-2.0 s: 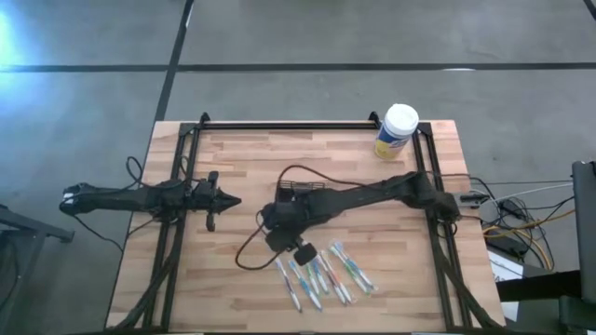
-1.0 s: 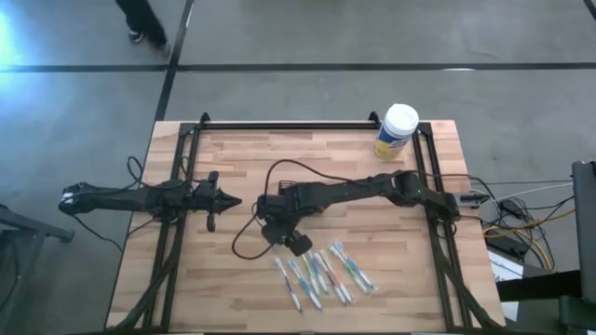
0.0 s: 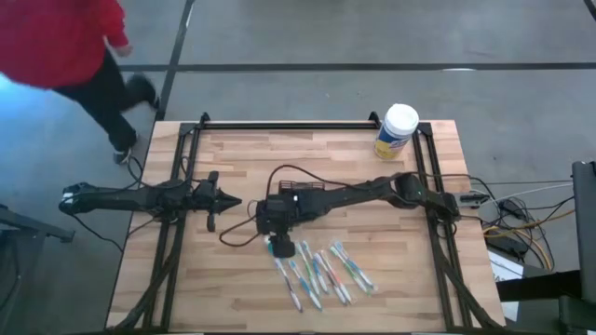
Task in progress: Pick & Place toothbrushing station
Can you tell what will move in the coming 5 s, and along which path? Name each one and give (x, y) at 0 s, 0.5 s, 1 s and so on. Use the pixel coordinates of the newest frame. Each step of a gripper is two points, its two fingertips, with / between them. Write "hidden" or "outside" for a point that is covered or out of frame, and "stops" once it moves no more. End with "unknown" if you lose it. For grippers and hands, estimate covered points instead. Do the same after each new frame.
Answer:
teal toothpaste tube: (277, 245) (280, 244) (283, 243) (284, 243) (279, 249) (273, 255) (276, 256) (287, 244) (289, 243) stops
robot's left gripper: (241, 202)/(241, 203) (241, 202)/(241, 203) (241, 202)/(241, 203) (241, 202)/(241, 203) (241, 202)/(241, 203) (239, 202)/(239, 204) (239, 207)/(233, 220) (260, 210)/(255, 225) (281, 224)/(272, 240) (294, 231)/(285, 246) (291, 238)/(281, 252)
robot's right gripper: (269, 240)/(267, 228) (267, 245)/(267, 234) (267, 247)/(268, 236) (269, 244)/(269, 240) (256, 246)/(255, 241) (249, 261)/(246, 255) (276, 265)/(271, 260) (287, 243)/(283, 238) (291, 252)/(286, 248) (293, 254)/(287, 249) (298, 257)/(292, 254)

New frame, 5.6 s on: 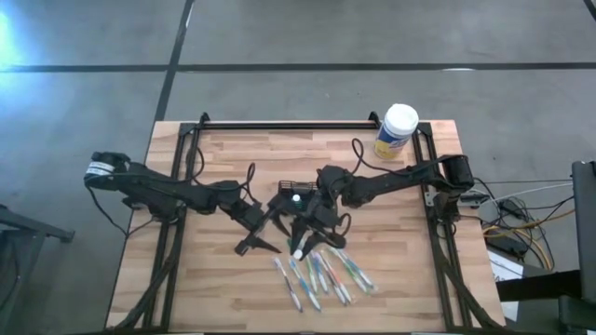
teal toothpaste tube: (294, 248) (291, 245) (289, 245) (284, 240) (277, 232) (260, 214) (259, 206) (260, 202) (261, 201) stops
robot's left gripper: (292, 235)/(281, 251) (293, 231)/(284, 247) (291, 234)/(287, 243) (289, 238)/(286, 242) (279, 228)/(277, 232) (256, 206)/(255, 211) (255, 201)/(255, 206) (255, 198)/(255, 203) stops
robot's right gripper: (299, 258)/(294, 254) (297, 257)/(292, 253) (294, 256)/(289, 252) (293, 255)/(286, 250) (289, 251)/(275, 238) (278, 231)/(273, 213) (289, 219)/(290, 203) (290, 221)/(291, 206) (289, 217)/(292, 202) (277, 206)/(280, 191) (270, 212)/(271, 197)

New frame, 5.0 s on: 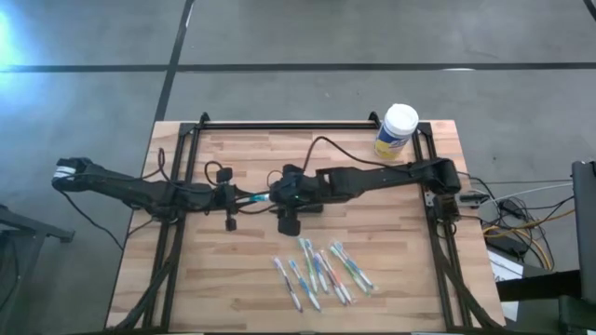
robot's right gripper: (270, 212)/(271, 197) (265, 204)/(267, 190) (266, 202)/(268, 187) (266, 207)/(267, 192) (263, 198)/(265, 183) (265, 200)/(266, 185) (263, 202)/(264, 189) (263, 199)/(263, 193) (262, 201)/(262, 194) (262, 202)/(262, 195) (263, 206)/(262, 199)

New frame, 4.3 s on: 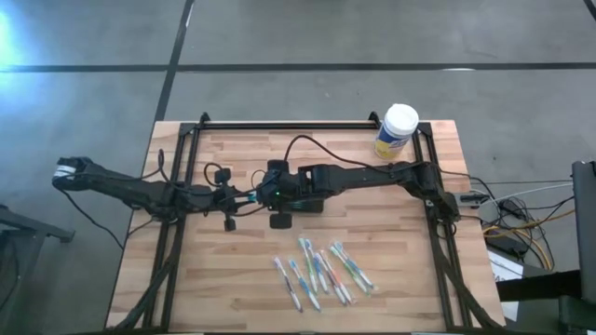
teal toothpaste tube: (262, 196) (262, 198) (277, 201) (305, 196) (309, 194) (307, 193) (305, 193) (304, 194) (302, 195) (298, 196) (294, 198)
robot's left gripper: (253, 195)/(254, 198) (253, 191)/(255, 204) (245, 188)/(247, 203) (241, 196)/(241, 198) (232, 204)/(232, 204) (233, 206)/(232, 208) stops
robot's right gripper: (262, 201)/(262, 195) (261, 205)/(261, 199) (282, 202)/(282, 195) (312, 196)/(312, 189) (315, 194)/(315, 188) (312, 194)/(313, 188) (311, 192)/(311, 187) (309, 194)/(310, 188) (308, 199)/(308, 193) stops

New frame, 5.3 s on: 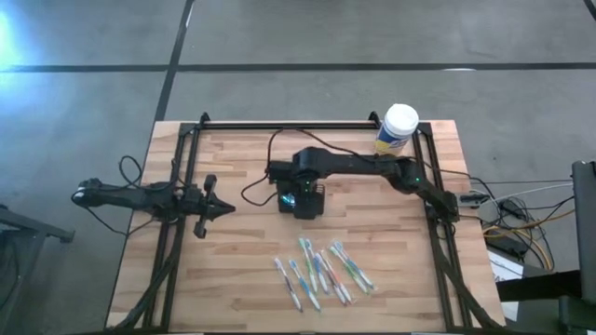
robot's right gripper: (302, 200)/(302, 195) (303, 202)/(303, 197) (302, 205)/(302, 198) (302, 207)/(302, 198) (302, 203)/(302, 195) (301, 205)/(302, 194) (301, 206)/(302, 194) (300, 201)/(300, 190) (301, 192)/(301, 184) (287, 202)/(287, 202) (325, 204)/(325, 204)

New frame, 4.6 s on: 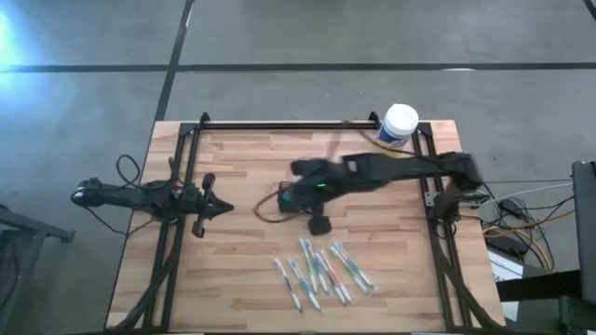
robot's right gripper: (287, 203)/(287, 203) (334, 206)/(333, 206) (355, 215)/(353, 210) (354, 214)/(353, 212) (354, 214)/(353, 211) (353, 216)/(351, 210) (353, 217)/(350, 209) (350, 210)/(349, 206) stops

